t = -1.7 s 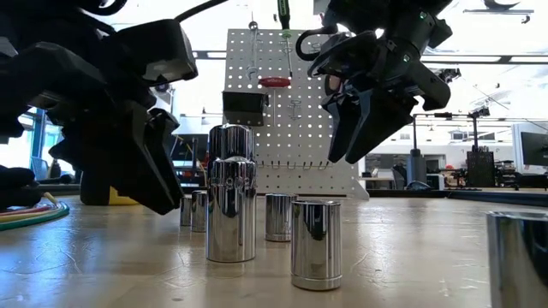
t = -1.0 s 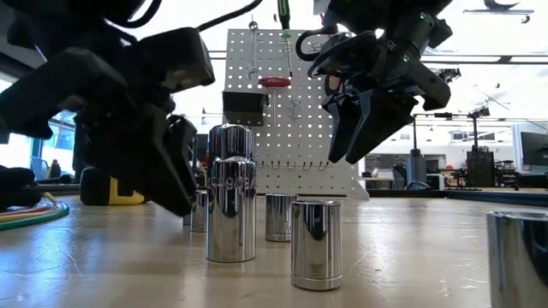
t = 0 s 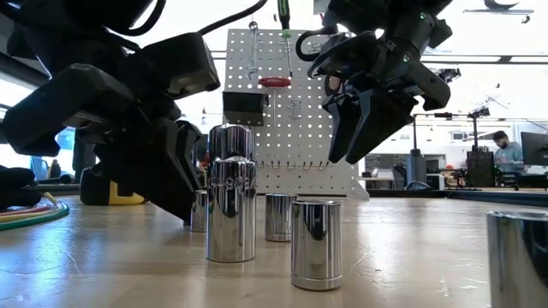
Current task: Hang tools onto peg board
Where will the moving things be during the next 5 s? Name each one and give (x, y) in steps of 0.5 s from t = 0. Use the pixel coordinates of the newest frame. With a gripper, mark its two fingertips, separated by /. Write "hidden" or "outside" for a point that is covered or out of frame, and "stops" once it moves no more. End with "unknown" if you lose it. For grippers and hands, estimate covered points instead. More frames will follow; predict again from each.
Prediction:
robot's left gripper: (200, 222)/(197, 224) (222, 137)/(221, 138) (231, 44)/(232, 45) (241, 72)/(242, 73) (246, 93)/(247, 94) (238, 91)/(242, 94) (229, 59)/(231, 59) (204, 69)/(197, 60) (184, 102)/(170, 85) (184, 186)/(161, 182) (213, 213)/(199, 219)
robot's right gripper: (349, 161)/(333, 161) (348, 161)/(333, 160) (340, 156)/(326, 156) (339, 155)/(325, 156) (340, 156)/(326, 156) (342, 156)/(328, 157) (342, 156)/(328, 157) (340, 155)/(326, 155) (328, 148)/(314, 148) (333, 180)/(318, 177) (330, 185)/(315, 181)

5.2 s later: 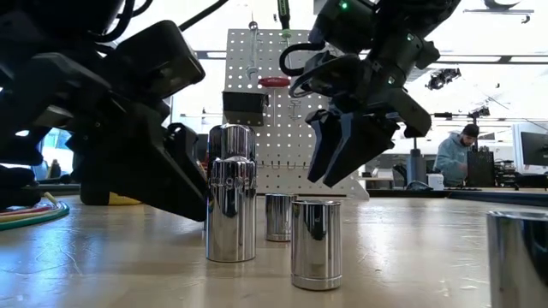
small chrome socket: (211, 211) (213, 211) hidden hidden hidden hidden (223, 21) (225, 36) (227, 58) hidden hidden
robot's left gripper: (216, 210)/(204, 215) (223, 200)/(214, 203) (227, 202)/(220, 204) (230, 201)/(227, 202) (236, 195)/(233, 197) (230, 112)/(229, 113) (224, 20)/(225, 21) (225, 32)/(226, 33) (227, 52)/(228, 52) (236, 80)/(237, 80) (237, 82)/(239, 82)

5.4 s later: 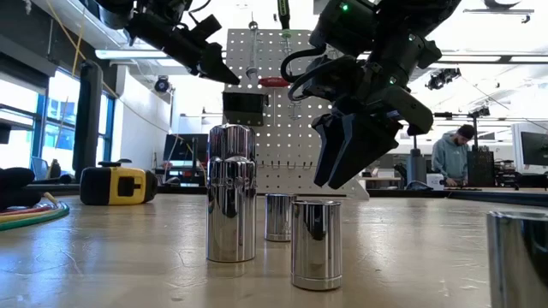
robot's left gripper: (236, 83)/(239, 83) (235, 82)/(239, 83) (233, 65)/(236, 64) (209, 67)/(205, 62) (160, 103)/(143, 88) (109, 171)/(63, 140) (18, 177)/outside (22, 127)/outside (47, 109)/outside (29, 178)/outside outside
robot's right gripper: (332, 186)/(319, 184) (332, 186)/(319, 184) (333, 186)/(320, 184) (324, 181)/(312, 179) (310, 172)/(299, 170) (300, 164)/(289, 162) (299, 163)/(289, 161) (301, 161)/(290, 161) (314, 166)/(298, 165) (329, 204)/(308, 199) (324, 202)/(304, 197)

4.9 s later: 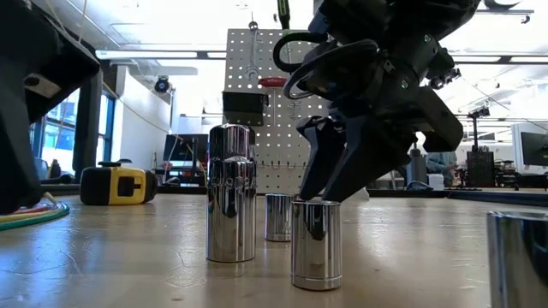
wide chrome socket: hidden hidden (15, 252) (86, 219) (151, 167) (209, 85) (221, 42) (228, 39) hidden hidden hidden
robot's left gripper: (3, 195)/outside (18, 269)/outside (30, 272)/outside (101, 241)/(85, 251) (162, 182)/(156, 188) (219, 88)/(218, 91) (228, 45)/(228, 47) (233, 38)/(233, 39) (234, 62)/(235, 62) (240, 89)/(241, 90) (243, 96)/(244, 96)
robot's right gripper: (325, 203)/(305, 198) (323, 201)/(303, 196) (323, 201)/(303, 196) (325, 202)/(305, 198) (331, 207)/(310, 201) (335, 209)/(314, 204) (342, 214)/(319, 207) (329, 211)/(311, 205) (322, 209)/(307, 204) (316, 207)/(303, 202) (317, 207)/(304, 203)

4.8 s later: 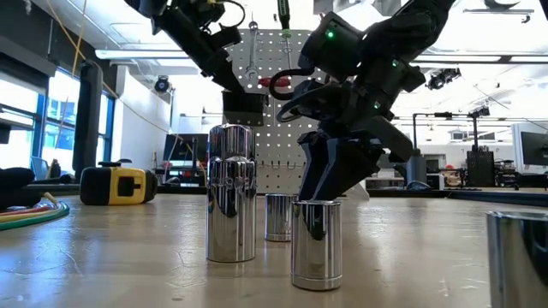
robot's left gripper: (243, 95)/(243, 95) (243, 95)/(244, 95) (241, 92)/(242, 93) (220, 79)/(222, 79) (202, 69)/(202, 66) (207, 59)/(203, 52) (214, 97)/(205, 92) (226, 128)/(213, 125) (226, 162)/(216, 161) (218, 161)/(203, 156) (212, 158)/(195, 149)
robot's right gripper: (315, 206)/(303, 201) (316, 207)/(304, 203) (319, 208)/(307, 204) (321, 207)/(309, 205) (318, 203)/(304, 201) (323, 202)/(306, 200) (341, 203)/(317, 202) (340, 194)/(314, 195) (333, 170)/(303, 174) (320, 140)/(288, 149) (312, 129)/(277, 141)

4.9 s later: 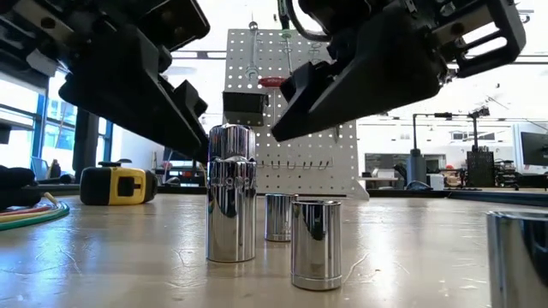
short chrome socket: (281, 217) (281, 217) (281, 217) (281, 217) (281, 217) (281, 217) (281, 217) (274, 215) (267, 213) (261, 211) (255, 208)
robot's left gripper: (212, 158)/(195, 150) (212, 156)/(196, 147) (221, 154)/(207, 147) (224, 153)/(211, 147) (224, 152)/(212, 147) (226, 151)/(215, 146) (229, 150)/(218, 146) (229, 150)/(218, 146) (229, 150)/(218, 146) (229, 151)/(218, 147) (218, 167)/(207, 168)
robot's right gripper: (315, 125)/(281, 137) (308, 157)/(276, 166) (300, 153)/(270, 162) (288, 178)/(262, 186) (298, 177)/(268, 187) (299, 198)/(269, 207) (287, 201)/(261, 206) (280, 214)/(266, 216) (273, 214)/(264, 215) (267, 212)/(259, 213) (260, 213)/(254, 212)

